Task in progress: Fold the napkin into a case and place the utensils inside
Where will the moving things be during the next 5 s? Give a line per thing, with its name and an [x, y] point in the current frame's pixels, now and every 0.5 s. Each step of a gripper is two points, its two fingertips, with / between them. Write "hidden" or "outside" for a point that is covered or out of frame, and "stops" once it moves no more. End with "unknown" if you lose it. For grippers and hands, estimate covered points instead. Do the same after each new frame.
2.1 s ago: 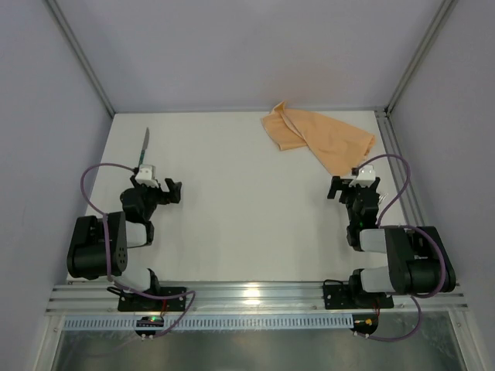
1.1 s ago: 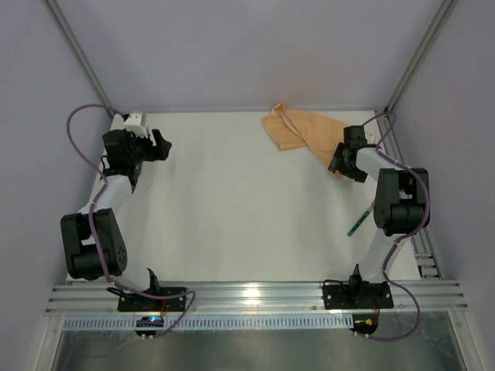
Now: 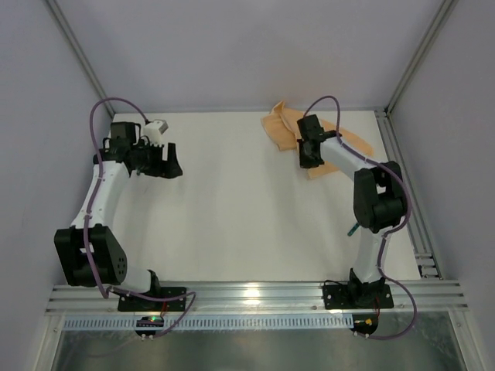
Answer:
orange cloth napkin: [319, 139] [270, 187] [267, 206] [267, 206] [267, 206] [272, 200] [278, 190] [280, 191] [281, 192] [280, 193] [268, 187]
robot's left gripper: [165, 170]/[182, 173] [173, 171]/[189, 175] [201, 171]/[217, 176] [211, 176]/[224, 180] [219, 178]/[221, 179] [205, 169]/[205, 169] [179, 136]/[180, 136] [230, 179]/[236, 202] [236, 173]/[239, 194] [222, 163]/[225, 173] [215, 159]/[215, 159]
robot's right gripper: [307, 168]/[307, 168] [252, 236]/[252, 236] [289, 243]/[289, 243] [290, 243]/[290, 243] [289, 242]/[289, 242] [287, 206]/[287, 206] [291, 154]/[291, 154] [293, 167]/[293, 167] [293, 167]/[293, 167] [295, 167]/[295, 167] [299, 168]/[299, 168]

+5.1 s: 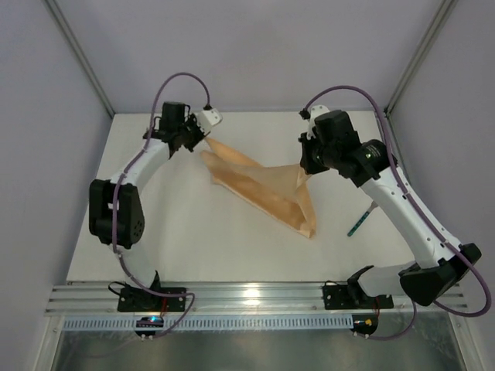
orange cloth napkin: [265, 185] [244, 153] [213, 165] [178, 188] [178, 190] [179, 191] [179, 191] [179, 191] [209, 175] [241, 178] [245, 158]
robot's left gripper: [202, 139]/[202, 139] [157, 85]/[157, 85] [147, 110]/[147, 110] [167, 130]/[167, 130] [152, 144]/[152, 144] [153, 145]/[153, 145] [154, 145]/[154, 145] [154, 145]/[154, 145] [136, 132]/[136, 132] [123, 141]/[123, 141] [146, 111]/[146, 111]
robot's right gripper: [302, 163]/[302, 163] [332, 112]/[332, 112] [335, 130]/[335, 130] [246, 209]/[256, 199] [209, 196]/[217, 195] [203, 201]/[209, 203] [200, 200]/[206, 202] [205, 200]/[205, 200] [260, 143]/[260, 143] [329, 164]/[329, 164] [293, 94]/[293, 94]

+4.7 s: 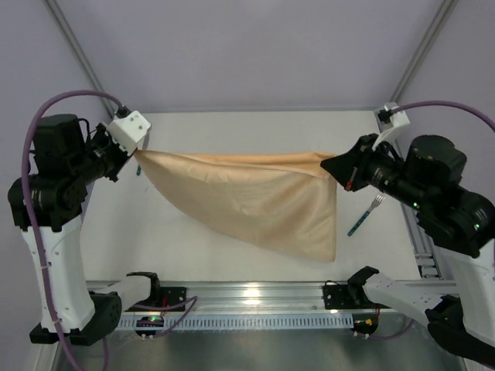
orange cloth napkin: [251, 197] [241, 136] [254, 113] [254, 149] [248, 188] [244, 175] [241, 129] [243, 122] [247, 179] [248, 207] [249, 200]
robot's left gripper: [130, 148]/[130, 148] [143, 92]/[143, 92] [151, 109]/[151, 109] [168, 212]/[168, 212] [152, 180]/[152, 180] [135, 100]/[135, 100] [128, 40]/[128, 40] [164, 146]/[164, 146] [165, 239]/[165, 239] [166, 229]/[166, 229] [184, 179]/[184, 179]
robot's right gripper: [321, 160]/[321, 160] [295, 75]/[295, 75] [310, 93]/[310, 93] [310, 218]/[310, 218] [322, 193]/[322, 193] [306, 103]/[306, 103] [315, 24]/[315, 24] [310, 149]/[310, 149] [307, 233]/[307, 233] [308, 228]/[308, 228] [312, 199]/[312, 199]

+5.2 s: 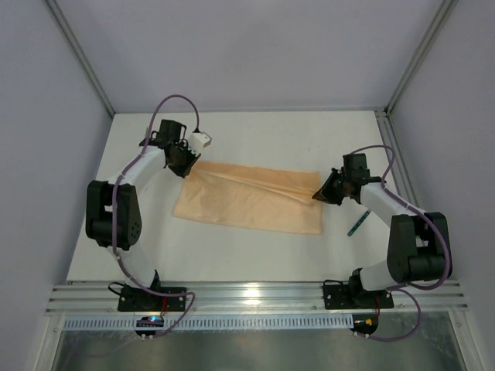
robot's left gripper: [188, 174]/[188, 174] [192, 170]/[192, 170] [192, 170]/[193, 170] [187, 160]/[194, 166] [187, 153]/[197, 161] [175, 159]/[186, 167] [168, 204]/[179, 210] [171, 205]/[182, 211] [173, 195]/[179, 199] [184, 206]/[187, 208] [179, 212]/[181, 214]
robot's right gripper: [315, 197]/[315, 197] [316, 195]/[316, 195] [316, 197]/[316, 197] [313, 182]/[320, 189] [312, 169]/[319, 177] [322, 176]/[331, 183] [316, 224]/[325, 229] [324, 231]/[325, 231] [327, 213]/[333, 216] [314, 225]/[314, 225] [315, 227]/[315, 227]

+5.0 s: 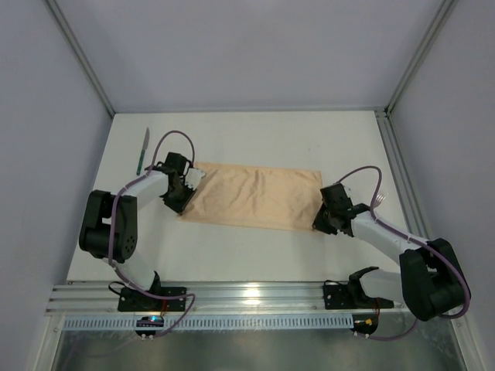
orange cloth napkin: [252, 197] [252, 197] [253, 197] [254, 198] [245, 197] [229, 195] [217, 195] [214, 195] stops
robot's left gripper: [179, 212]/[181, 214] [179, 210]/[183, 213] [176, 215]/[181, 218] [176, 215]/[181, 218] [175, 215]/[180, 218] [174, 218]/[178, 220] [175, 219]/[176, 219] [176, 219]/[176, 219] [174, 219]/[176, 219] [166, 213]/[172, 214] [170, 212]/[178, 214]
robot's right gripper: [315, 227]/[315, 227] [320, 217]/[329, 222] [317, 223]/[324, 229] [317, 225]/[318, 226] [299, 214]/[299, 214] [224, 204]/[224, 204] [193, 207]/[193, 207] [184, 211]/[184, 211] [179, 218]/[186, 215] [183, 211]/[195, 206] [227, 225]/[227, 225]

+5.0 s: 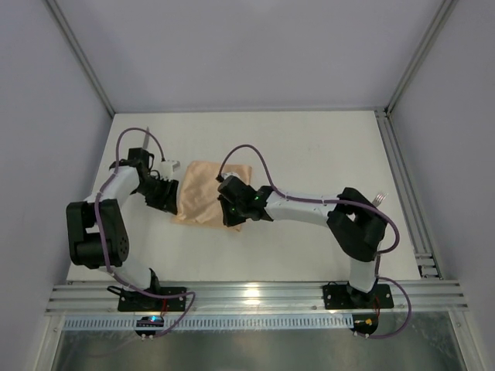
orange cloth napkin: [213, 195] [213, 195] [213, 195] [212, 195] [211, 197] [208, 201] [206, 204] [206, 204] [206, 204] [207, 207] [212, 219]
robot's left gripper: [169, 211]/[177, 213] [175, 216]/[175, 216] [173, 212]/[176, 212] [175, 213]/[175, 213] [177, 216]/[177, 216] [172, 221]/[172, 221] [168, 232]/[168, 232] [167, 231]/[167, 231] [167, 232]/[167, 232] [167, 231]/[167, 231] [165, 218]/[171, 221]
robot's right gripper: [225, 223]/[225, 222] [230, 228]/[230, 228] [231, 226]/[232, 226] [238, 226]/[243, 223] [241, 229]/[241, 229] [240, 231]/[240, 231] [239, 233]/[239, 233] [243, 195]/[254, 195] [234, 183]/[240, 185] [242, 187]/[242, 187] [258, 225]/[260, 225]

